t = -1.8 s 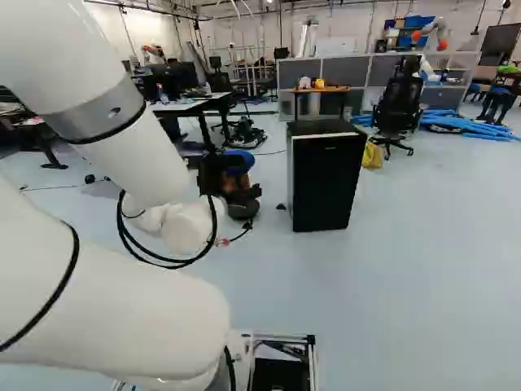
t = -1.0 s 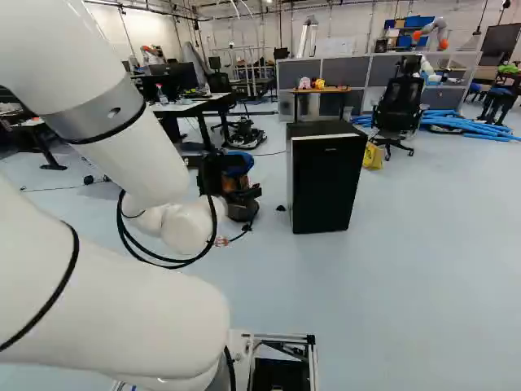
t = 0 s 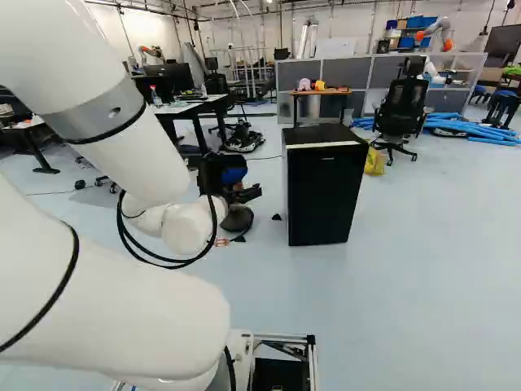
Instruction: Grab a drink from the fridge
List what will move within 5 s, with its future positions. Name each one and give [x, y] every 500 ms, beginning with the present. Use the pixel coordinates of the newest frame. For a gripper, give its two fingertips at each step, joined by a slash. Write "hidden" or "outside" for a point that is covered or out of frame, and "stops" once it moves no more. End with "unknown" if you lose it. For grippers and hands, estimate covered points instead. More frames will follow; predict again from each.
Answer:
black mini fridge door: [323, 194] [317, 198] [311, 203] [303, 207] [296, 211] [288, 215] [283, 218] [287, 222] stops

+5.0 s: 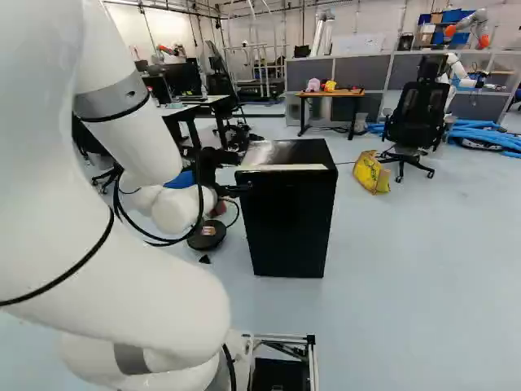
robot's right gripper: [220, 181]/[254, 186] [221, 186]/[253, 193] [221, 186]/[251, 194] [223, 184]/[250, 193] [228, 183]/[251, 193] [231, 178]/[252, 191] [233, 176]/[252, 190] [236, 175]/[255, 189] [240, 176]/[258, 191] stops

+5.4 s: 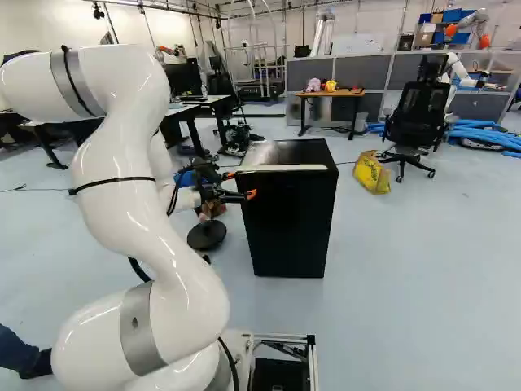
black mini fridge door: [287, 222] [287, 224] [287, 226] [287, 227] [287, 227] [287, 229] [288, 232] [289, 237] [291, 242] [296, 248] [301, 253]
robot's right gripper: [243, 178]/[260, 194] [238, 184]/[255, 200] [240, 185]/[257, 202] [240, 183]/[256, 200] [243, 183]/[257, 202] [246, 186]/[259, 207] [250, 193]/[260, 215] [253, 202]/[260, 227] [259, 211]/[261, 240] [267, 220]/[263, 253] [277, 228]/[263, 264]

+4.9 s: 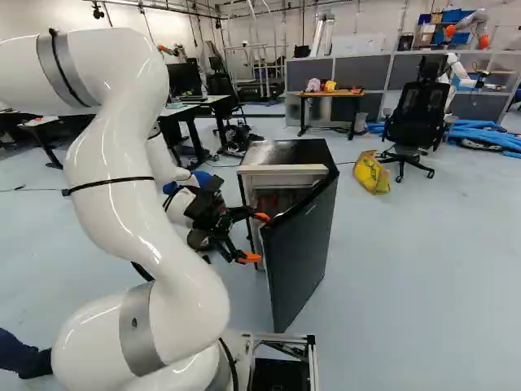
black mini fridge door: [300, 253] [304, 257] [309, 259] [314, 261] [321, 264] [335, 264] [353, 263] [363, 261] stops
robot's right gripper: [275, 226]/[263, 262] [284, 235]/[262, 272] [295, 235]/[268, 270] [309, 232]/[278, 263] [325, 228]/[292, 256] [342, 224]/[307, 249] [358, 218]/[324, 241] [369, 214]/[336, 239] [374, 207]/[349, 239] [372, 198]/[360, 234] [365, 188]/[367, 225]

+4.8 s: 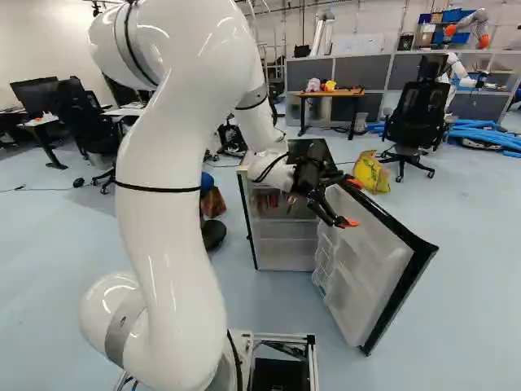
robot's right gripper: [367, 192]/[364, 229] [360, 184]/[369, 219] [346, 185]/[365, 215] [327, 190]/[352, 214] [309, 197]/[338, 215] [292, 200]/[321, 212] [275, 204]/[305, 211] [265, 207]/[294, 210] [267, 209]/[295, 211] [271, 209]/[297, 211] [266, 213]/[292, 214]

